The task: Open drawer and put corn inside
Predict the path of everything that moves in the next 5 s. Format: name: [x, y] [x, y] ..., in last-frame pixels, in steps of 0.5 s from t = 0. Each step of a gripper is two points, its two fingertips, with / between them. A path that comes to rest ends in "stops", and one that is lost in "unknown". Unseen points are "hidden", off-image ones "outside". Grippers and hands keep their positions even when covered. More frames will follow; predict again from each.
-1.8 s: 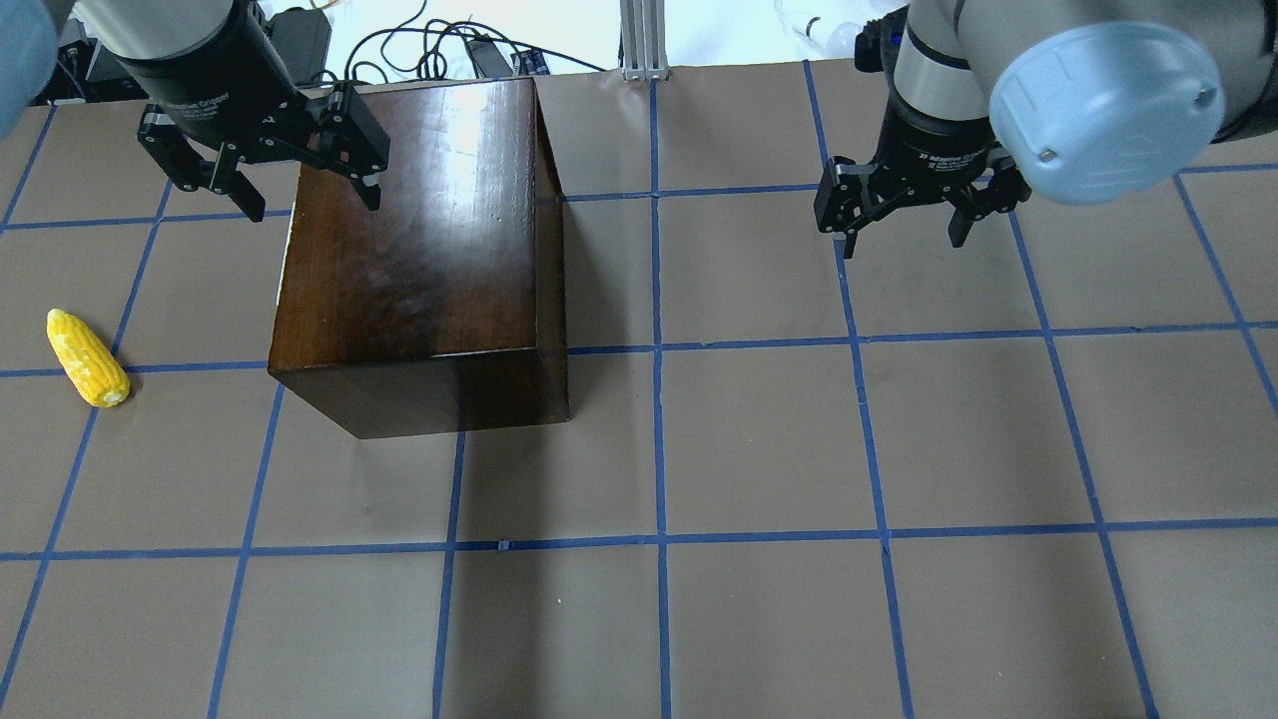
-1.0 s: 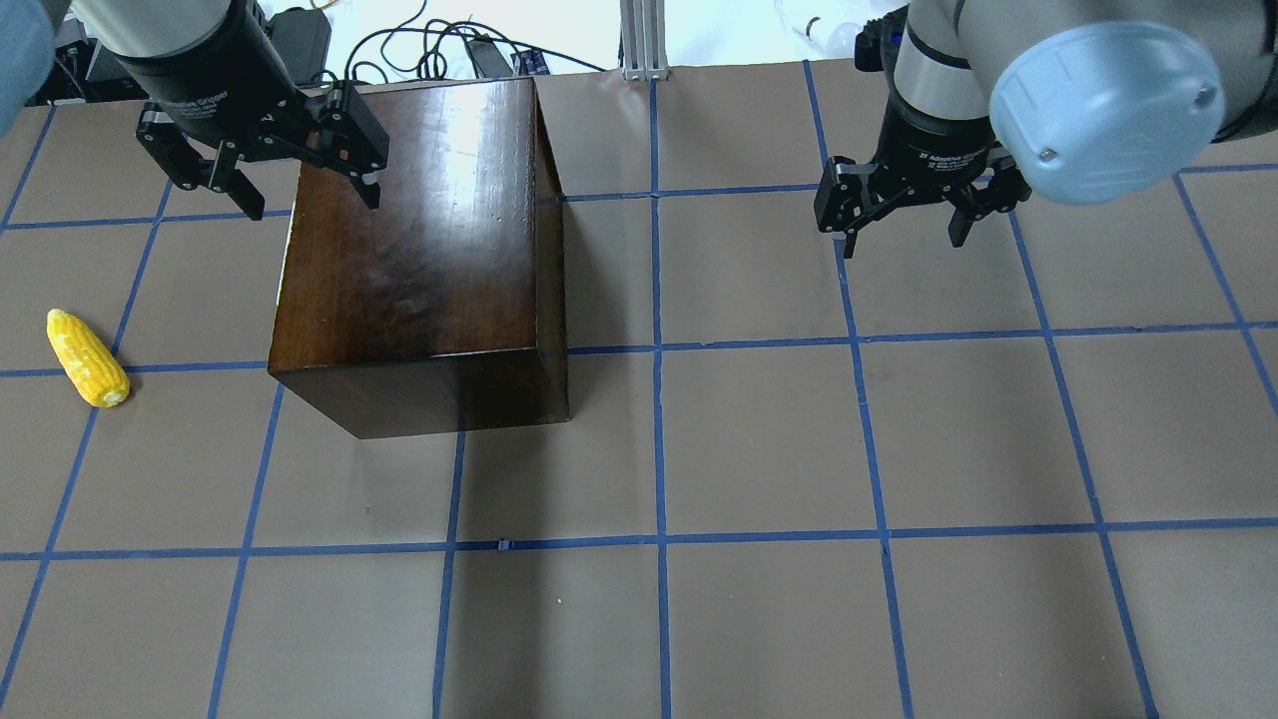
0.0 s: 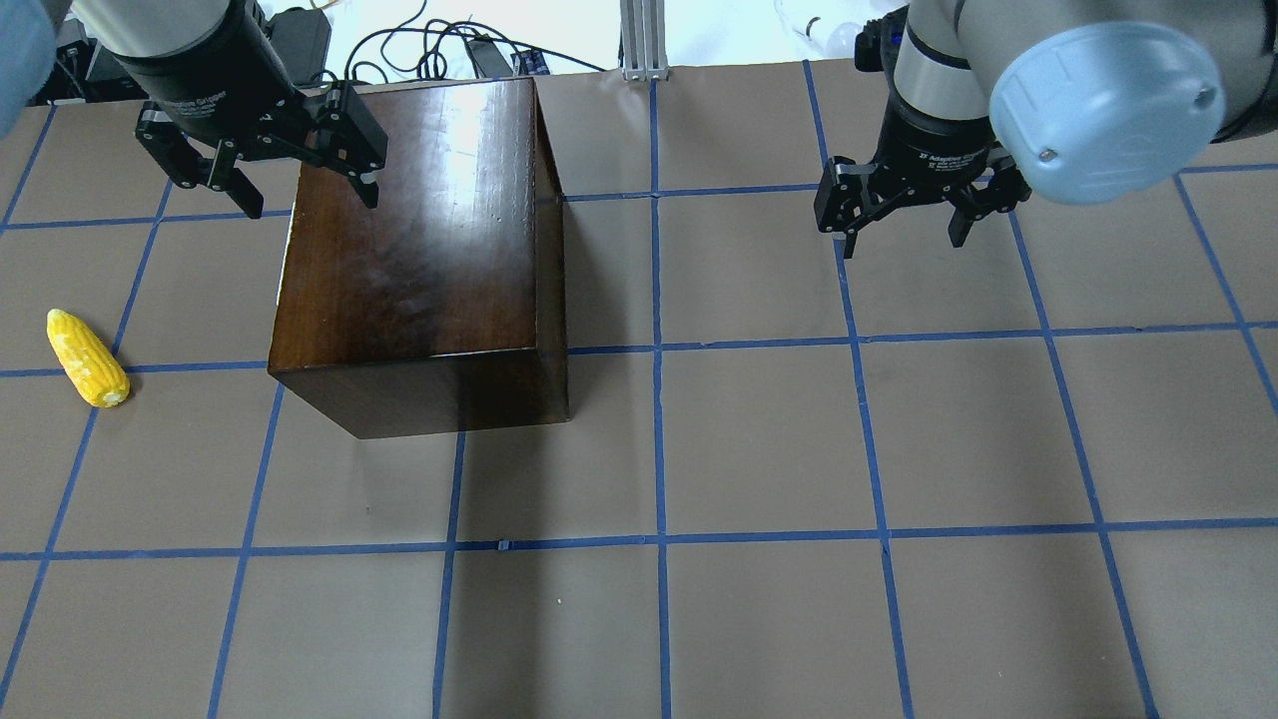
robot's left gripper: [265, 211]/[371, 200] [264, 209]/[370, 198] [218, 203]/[320, 189] [141, 212]/[232, 198] [111, 240]/[185, 222] [144, 251]/[208, 237] [175, 254]/[232, 239] [186, 263]/[242, 241] [189, 266]/[245, 242] [196, 267]/[253, 242] [211, 264]/[264, 241]

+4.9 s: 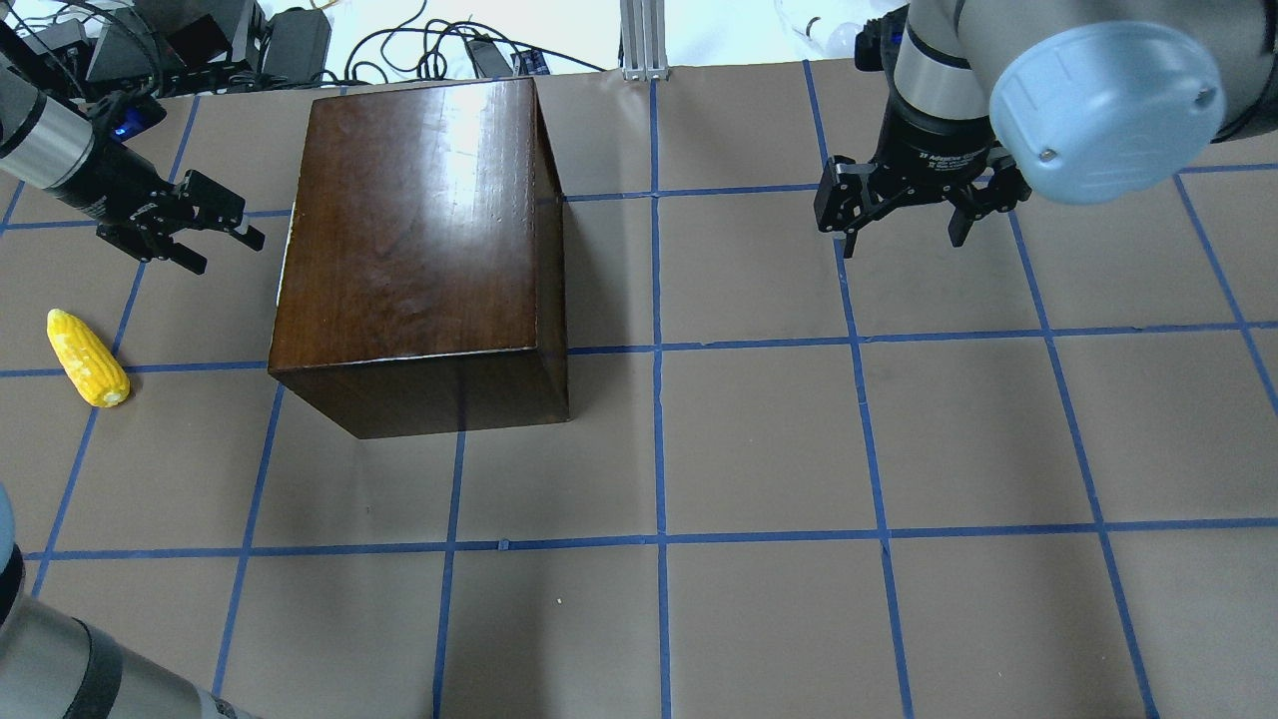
wooden drawer with white handle: [417, 258] [417, 258] [417, 258] [417, 258] [417, 258] [417, 258] [415, 258] [404, 258] [386, 258] [366, 260] [351, 262]
robot's left gripper: [208, 266]/[261, 243] [229, 266]/[279, 242] [243, 271]/[294, 247] [247, 272]/[298, 250] [253, 277]/[303, 256] [258, 283]/[307, 262] [258, 284]/[308, 263] [245, 279]/[297, 260] [223, 281]/[279, 265] [201, 282]/[258, 265] [185, 285]/[242, 267]

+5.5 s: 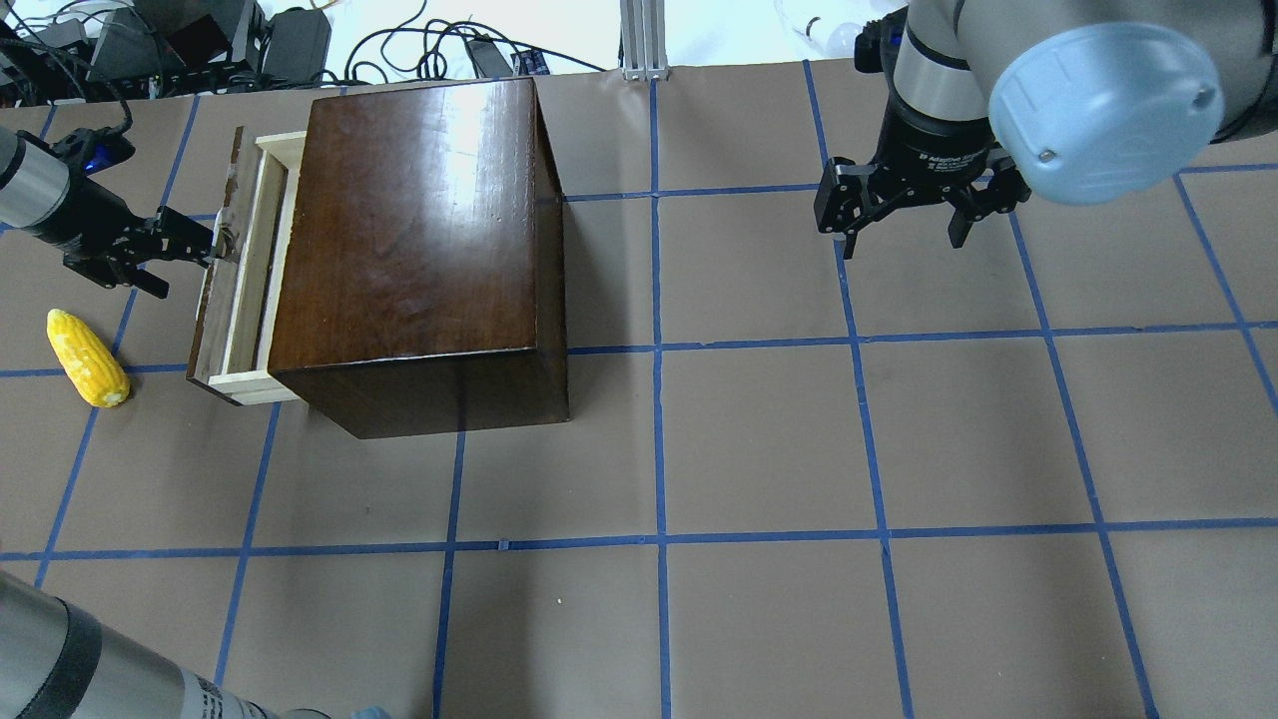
wooden drawer with white handle: [338, 264] [327, 265] [311, 267] [302, 269] stops
robot's left gripper: [170, 290]/[226, 270] [158, 293]/[214, 273] [135, 297]/[192, 276] [128, 299]/[185, 279] [112, 294]/[171, 275] [51, 289]/[122, 277] outside/[70, 306] [15, 340]/[81, 341] [42, 358]/[105, 361] [59, 359]/[117, 359] [70, 357]/[110, 357]

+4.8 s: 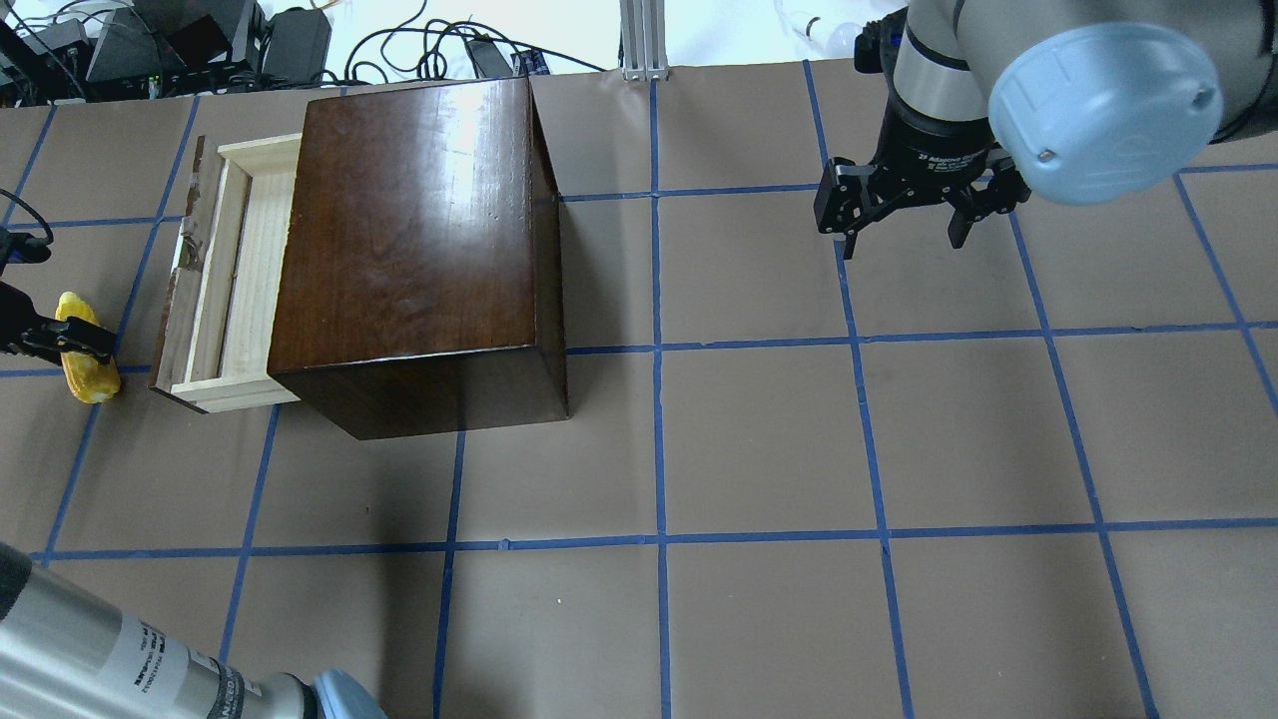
yellow corn cob: [86, 347] [85, 337] [79, 333] [46, 299] [13, 265] [31, 202] [125, 178] [182, 196] [209, 222] [249, 247] [242, 248]
robot's left gripper: [63, 358]/[115, 358] [78, 356]/[103, 356] [75, 353]/[93, 353] [49, 338]/[67, 338] [6, 294]/[24, 295] [6, 226]/[25, 229] [124, 193]/[142, 197] [178, 219]/[196, 221] [204, 242]/[222, 245] [171, 233]/[234, 243] [139, 204]/[213, 218]

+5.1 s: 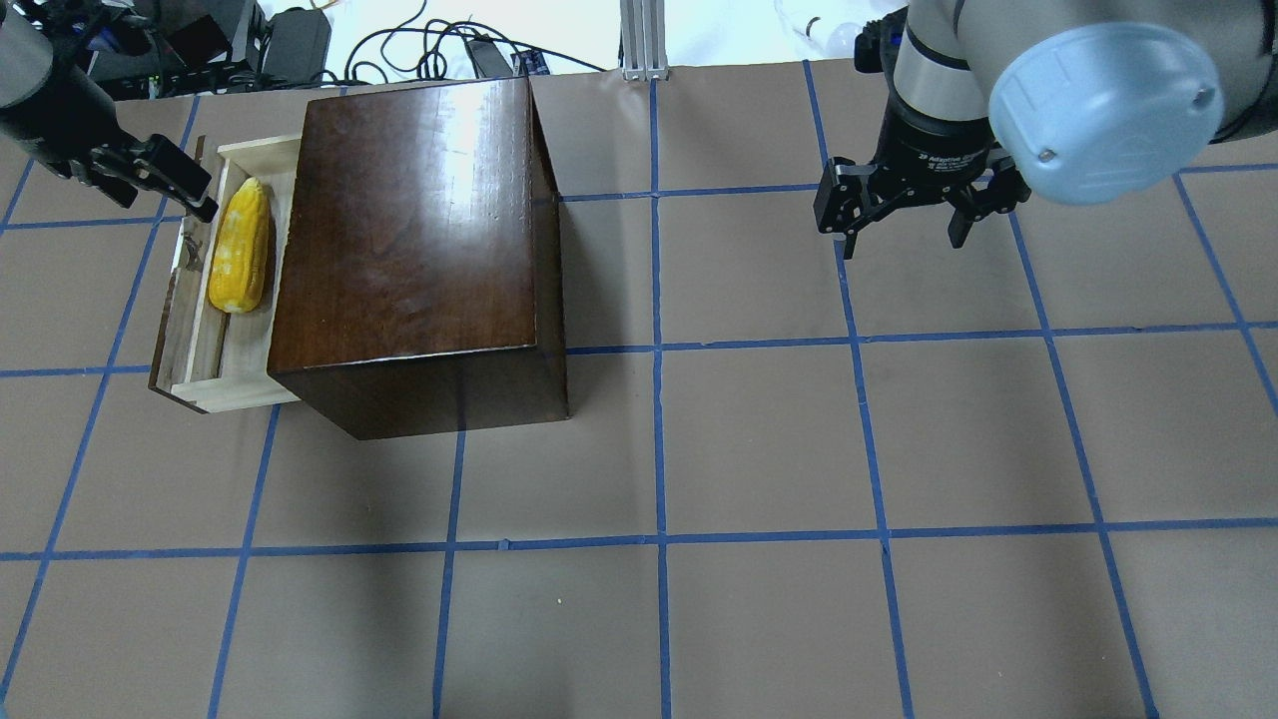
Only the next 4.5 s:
robot's left gripper: [135, 201]/[210, 214] [140, 167]/[229, 176] [224, 171]/[325, 169] [280, 206]/[386, 204] [305, 215]/[414, 214] [262, 209]/[371, 201] [255, 207]/[363, 199] [259, 207]/[365, 205] stops

